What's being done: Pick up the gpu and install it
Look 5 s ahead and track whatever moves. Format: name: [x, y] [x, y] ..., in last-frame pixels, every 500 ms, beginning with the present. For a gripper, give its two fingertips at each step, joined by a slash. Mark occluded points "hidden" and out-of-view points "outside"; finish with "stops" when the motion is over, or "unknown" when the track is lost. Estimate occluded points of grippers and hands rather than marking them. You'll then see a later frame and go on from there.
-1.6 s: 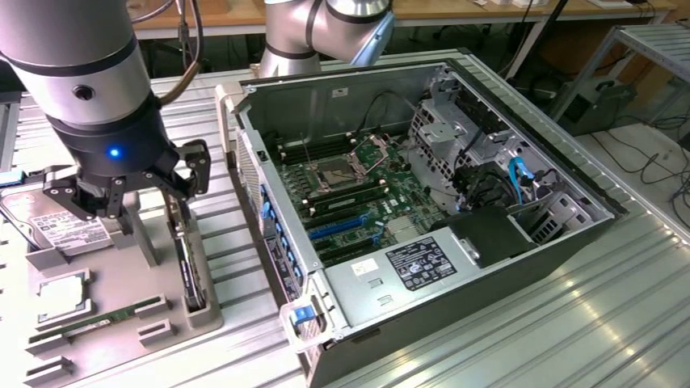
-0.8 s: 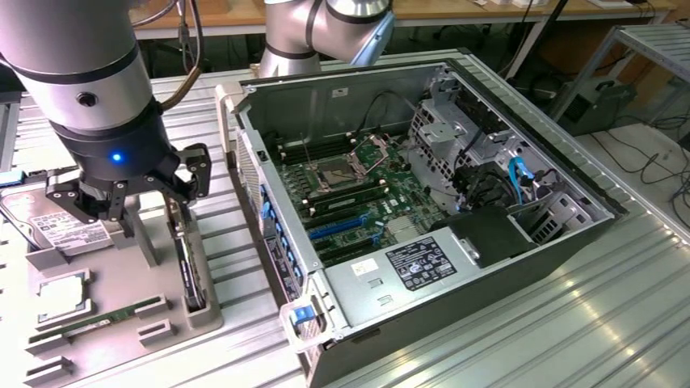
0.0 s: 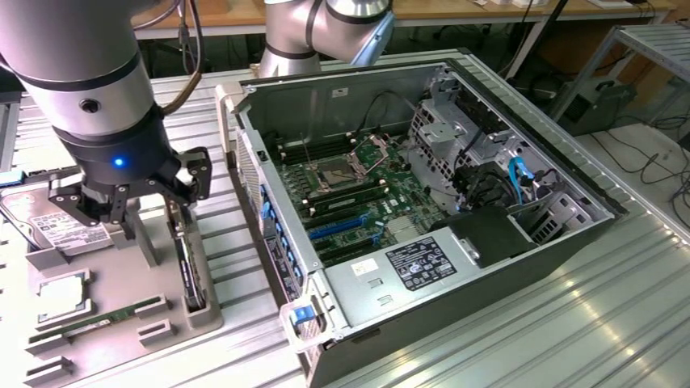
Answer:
gripper: [186, 220]/[135, 233] [186, 222]/[136, 235] [187, 224]/[137, 237] [188, 226]/[137, 239] [188, 230]/[138, 243] [189, 233]/[139, 247] [188, 237]/[138, 250] [189, 239]/[139, 252] [189, 242]/[140, 254] stops

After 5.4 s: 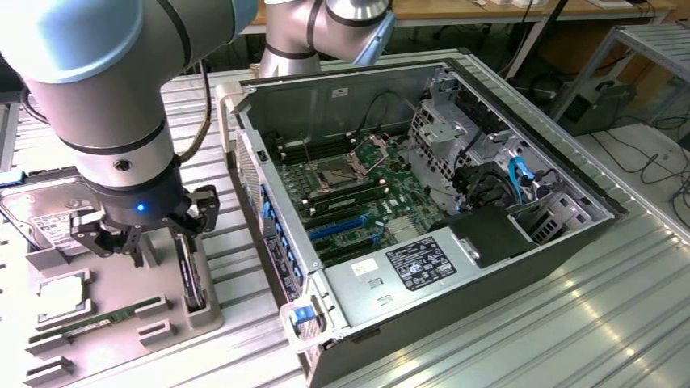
gripper: [191, 248]/[143, 261] [205, 260]/[159, 273] [206, 259]/[162, 271] [199, 262]/[171, 270] [194, 265]/[177, 270] [193, 265]/[179, 269] [193, 265]/[178, 269] [192, 261]/[177, 265] [191, 258]/[176, 263] stops

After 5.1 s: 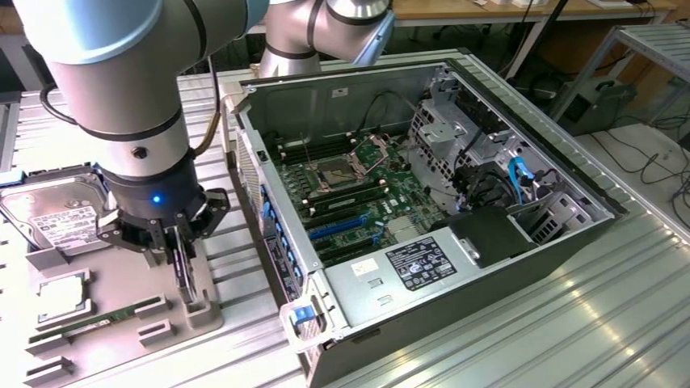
graphics card: [183, 261] [182, 260] [182, 259] [181, 258] [181, 258] [180, 257] [179, 255] [178, 254] stops

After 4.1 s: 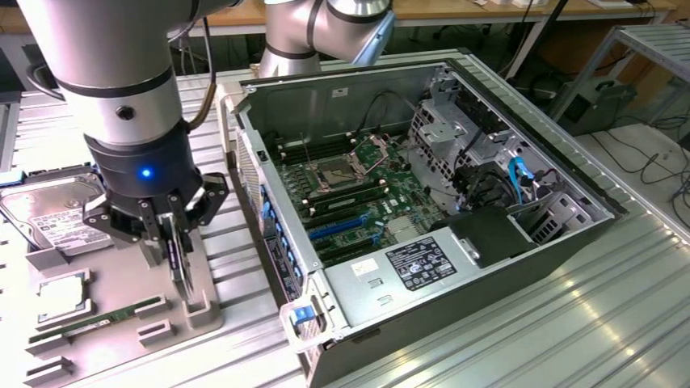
graphics card: [177, 252] [176, 251] [175, 249] [175, 248] [174, 246] [173, 245] [172, 243] [172, 242] stops
gripper: [186, 248]/[170, 253] [186, 247]/[169, 252] [186, 246]/[169, 251] [185, 244]/[168, 249] [184, 242]/[167, 247] [184, 241]/[167, 245] [183, 239]/[166, 244] [183, 238]/[165, 242] [182, 236]/[165, 240] stops

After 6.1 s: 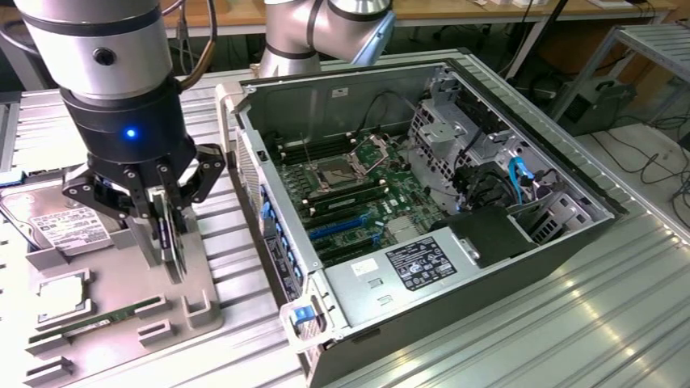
graphics card: [168, 233] [168, 231] [167, 229] [166, 227] [165, 223] [164, 219] [162, 215] [161, 211] [160, 206] [159, 200] [157, 194]
gripper: [180, 229]/[162, 233] [179, 227]/[161, 232] [178, 226]/[160, 230] [178, 224]/[159, 228] [177, 221]/[158, 225] [176, 218]/[157, 222] [175, 215]/[155, 219] [173, 207]/[153, 211] [170, 197]/[151, 201] [168, 190]/[149, 194] [167, 184]/[147, 188]

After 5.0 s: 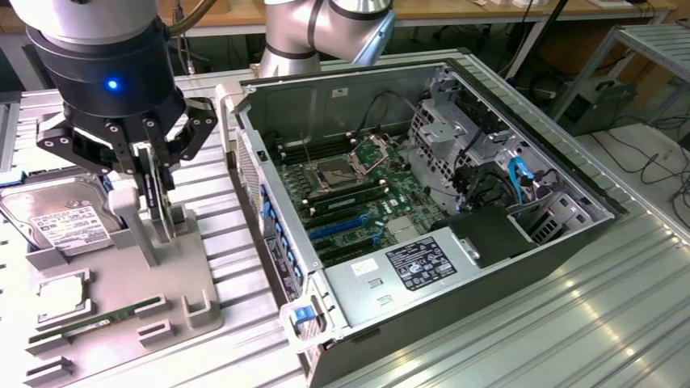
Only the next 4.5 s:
graphics card: [157, 194] [156, 189] [154, 184] [152, 179] [151, 174] [150, 169] [147, 164] [145, 159] [143, 154] [141, 150]
gripper: [167, 184]/[147, 188] [165, 179]/[146, 183] [164, 176]/[144, 179] [163, 171]/[143, 175] [161, 167]/[141, 170] [160, 163]/[139, 167] [158, 158]/[137, 162] [157, 158]/[136, 161] [156, 154]/[134, 157] [155, 151]/[132, 155]

